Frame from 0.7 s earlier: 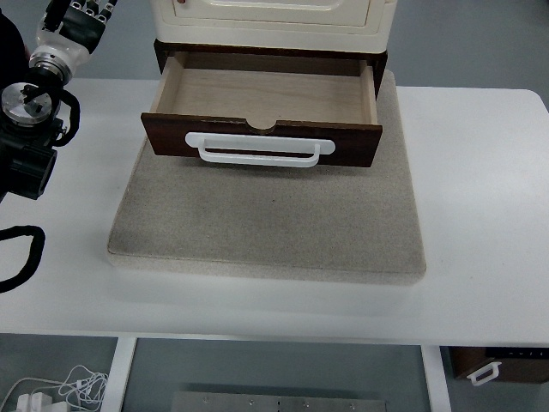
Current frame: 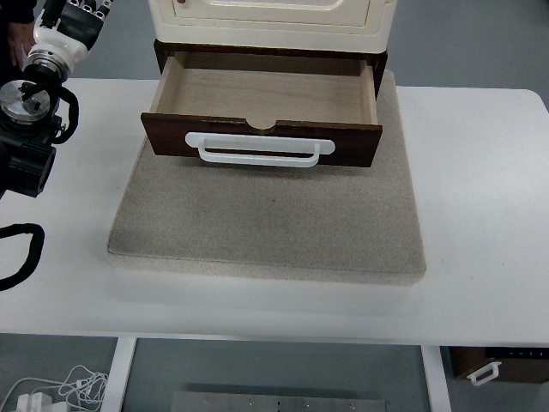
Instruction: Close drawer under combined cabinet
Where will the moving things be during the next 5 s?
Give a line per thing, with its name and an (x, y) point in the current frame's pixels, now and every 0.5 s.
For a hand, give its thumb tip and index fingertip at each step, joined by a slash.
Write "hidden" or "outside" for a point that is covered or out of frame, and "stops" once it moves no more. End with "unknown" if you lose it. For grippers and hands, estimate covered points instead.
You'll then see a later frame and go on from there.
black and white robot hand: outside outside outside outside outside outside (350, 119)/(393, 40) (310, 269)/(376, 208) (297, 259)/(351, 202) (283, 249)/(325, 196) (274, 227)/(309, 179)

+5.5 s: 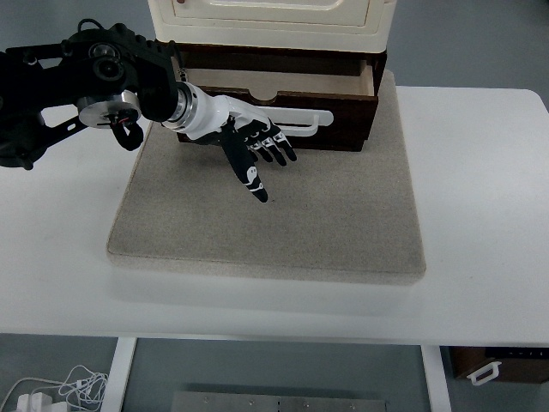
black and white robot hand: (265, 200)/(295, 160) (255, 176)/(277, 128) (245, 156)/(259, 107) (247, 141)/(264, 94) (278, 121)/(304, 71) (329, 47)/(356, 3) outside outside outside outside outside

